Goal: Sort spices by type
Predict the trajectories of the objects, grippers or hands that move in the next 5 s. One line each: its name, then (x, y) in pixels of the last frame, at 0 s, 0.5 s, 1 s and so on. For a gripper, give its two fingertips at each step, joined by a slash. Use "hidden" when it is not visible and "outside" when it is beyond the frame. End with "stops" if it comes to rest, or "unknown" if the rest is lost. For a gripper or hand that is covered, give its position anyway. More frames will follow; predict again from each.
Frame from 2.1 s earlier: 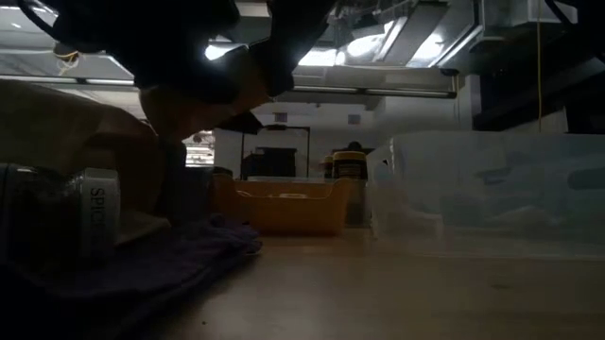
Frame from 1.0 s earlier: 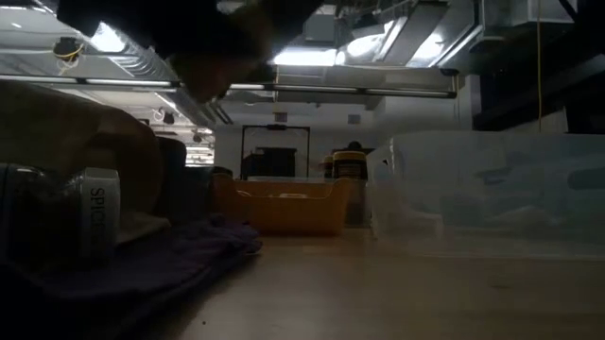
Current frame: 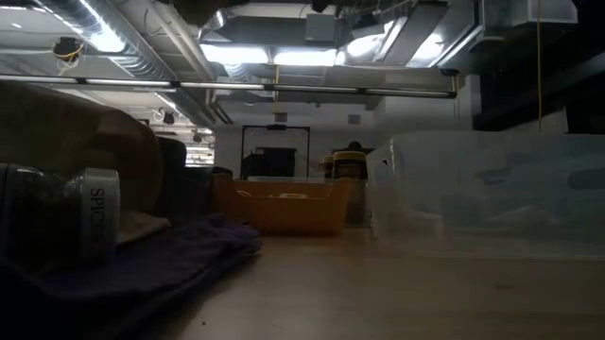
orange-brown spice bottle: (197, 2) (165, 19) (139, 87) (138, 108) (139, 114) (142, 111) (139, 112) (132, 116) hidden hidden hidden
robot's left gripper: outside (192, 34)/(198, 30) (156, 100)/(165, 102) (148, 119)/(157, 123) (152, 121)/(162, 124) (159, 119)/(168, 122) (159, 122)/(167, 127) (155, 126)/(163, 131) (155, 126)/(164, 131) (137, 134)/(151, 135) (126, 153)/(143, 153)
robot's right gripper: (316, 15)/(316, 15) (328, 0)/outside (261, 51)/(271, 53) (236, 94)/(250, 97) (206, 106)/(220, 112) (178, 111)/(194, 117) (171, 106)/(187, 113) (164, 101)/(177, 108) (161, 100)/(170, 104) (193, 90)/(201, 93) (217, 53)/(224, 57)

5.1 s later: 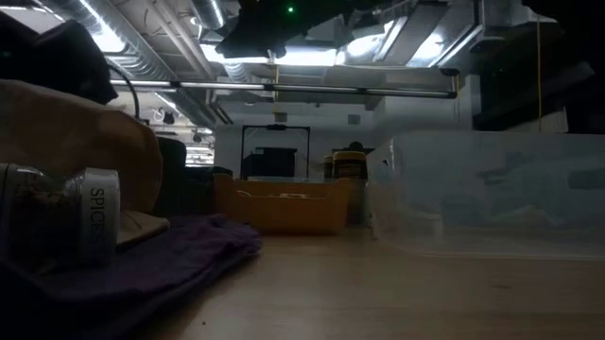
robot's left gripper: (123, 158)/(139, 158) (121, 171)/(139, 171) (130, 170)/(150, 170) (131, 157)/(149, 159) (152, 119)/(168, 120) (158, 98)/(156, 69) outside outside (32, 112)/outside (51, 151)/outside (21, 195)/outside
robot's right gripper: (218, 51)/(225, 56) (218, 51)/(224, 56) (219, 54)/(226, 58) (222, 62)/(228, 66) (219, 62)/(225, 66) (215, 54)/(219, 63) outside outside outside outside outside

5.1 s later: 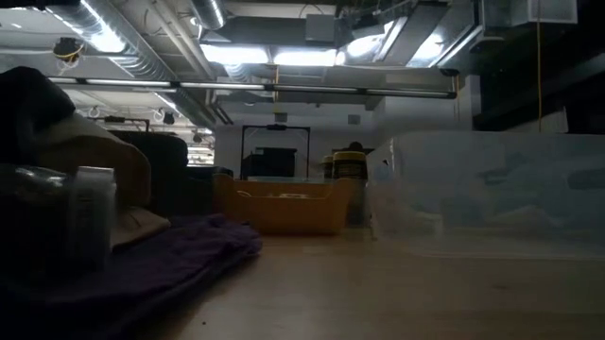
glass jar labelled SPICES: (43, 219) (27, 221) (45, 113) (82, 18) (95, 9) (91, 20) (81, 41) (71, 66) (60, 87) (45, 95) (30, 112)
robot's left gripper: (7, 198)/outside outside outside (86, 18)/outside (113, 23)/outside (113, 34)/(108, 14) (117, 48)/(115, 32) (117, 65)/(120, 51) (70, 98)/(83, 93) (49, 116)/(65, 117) (21, 137)/(41, 139)
robot's right gripper: outside outside outside outside (192, 36)/(218, 45) (139, 52)/(169, 62) (121, 32)/(154, 48) (136, 52)/(166, 59) (188, 30)/(208, 36) (204, 44)/(220, 48) (209, 49)/(223, 53)

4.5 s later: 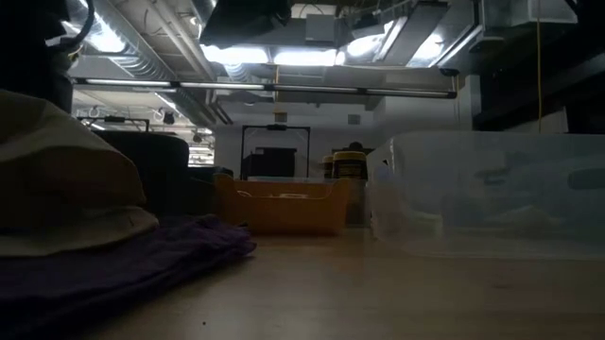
glass jar labelled SPICES: (45, 95) (30, 112) hidden hidden hidden hidden hidden hidden hidden hidden hidden
tan fabric bag: (62, 178) (62, 179) (58, 182) (53, 185) stops
robot's left gripper: (49, 116)/(65, 117) (21, 137)/(41, 139) (13, 157)/(33, 162) (9, 161)/(30, 169) (5, 154)/(28, 160) (13, 117)/(28, 110) (43, 91)/(50, 72) (62, 85)/(66, 66) stops
robot's right gripper: (204, 44)/(220, 48) (209, 49)/(223, 53) (209, 50)/(223, 53) (209, 50)/(223, 54) (215, 45)/(228, 49) (283, 35)/(288, 42) (418, 76)/(411, 78) (494, 157)/(481, 156) (491, 181)/(482, 180) (486, 183)/(477, 181) (489, 194)/(470, 191)

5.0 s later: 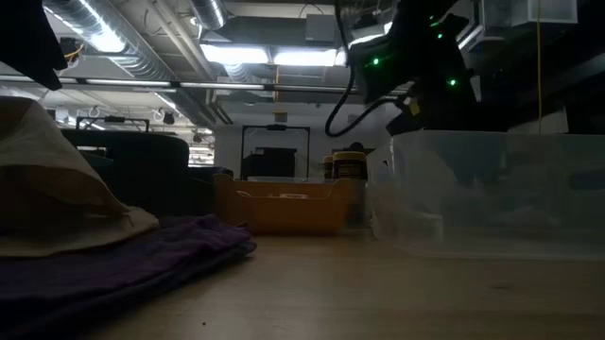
dark spice bottle with yellow label: (470, 210) (470, 210) (468, 196) (436, 166) (378, 120) (320, 75) (297, 59) (278, 45) (260, 32) (248, 29) (211, 40)
robot's left gripper: (62, 84)/(67, 66) (62, 84)/(67, 66) (62, 85)/(67, 66) (93, 67)/(96, 47) (130, 28)/(130, 6) outside (248, 4)/outside (250, 5)/outside (250, 3)/outside outside (199, 29)/(200, 13)
robot's right gripper: (490, 192)/(470, 189) (492, 218)/(470, 213) (492, 217)/(473, 213) (476, 167)/(461, 168) (416, 112)/(406, 121) (313, 62)/(311, 80) (253, 9)/(256, 34) (243, 1)/(248, 27) outside/(247, 26) outside/(246, 31) outside/(300, 13)

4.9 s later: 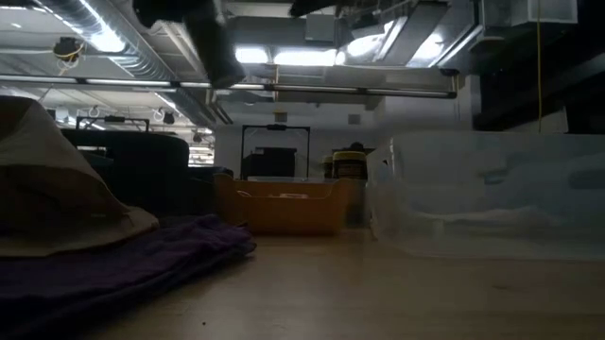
dark spice bottle with yellow label: (211, 40) hidden hidden hidden hidden (106, 161) (107, 163) hidden hidden hidden hidden
robot's left gripper: (208, 20)/(206, 3) (141, 85)/(149, 81) (119, 115)/(129, 114) (125, 137)/(136, 137) (127, 144)/(137, 143) (128, 144)/(139, 145) (131, 144)/(143, 146) (142, 134)/(154, 136) (149, 120)/(161, 122) (137, 128)/(151, 132) (127, 143)/(143, 147)
robot's right gripper: outside/(289, 19) outside/(334, 12) outside (389, 17)/(386, 36) (404, 60)/(404, 82) stops

